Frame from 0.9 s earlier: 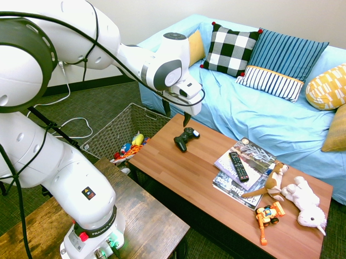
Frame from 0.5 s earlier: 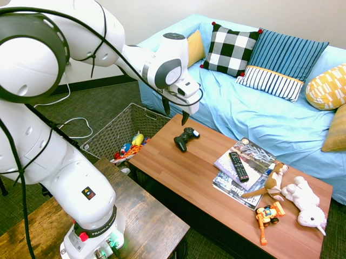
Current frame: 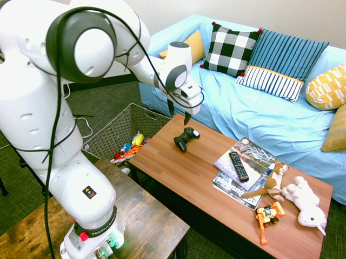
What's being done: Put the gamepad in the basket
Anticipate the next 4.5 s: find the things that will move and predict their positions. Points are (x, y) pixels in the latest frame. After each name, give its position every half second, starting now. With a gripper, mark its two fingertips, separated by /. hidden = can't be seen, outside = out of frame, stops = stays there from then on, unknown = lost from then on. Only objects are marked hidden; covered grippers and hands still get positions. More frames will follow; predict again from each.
black gamepad: (187, 138) (187, 138) (187, 138) (187, 138) (187, 138) (186, 138) (177, 121) (160, 112) (140, 119) (128, 128)
gripper: (186, 124)/(174, 115) (187, 131)/(176, 123) (190, 135)/(180, 128) (190, 139)/(180, 132) (190, 142)/(180, 135) (188, 141)/(181, 136) (183, 121)/(176, 117) (161, 110)/(154, 108) (136, 119)/(130, 116) (132, 131)/(126, 127)

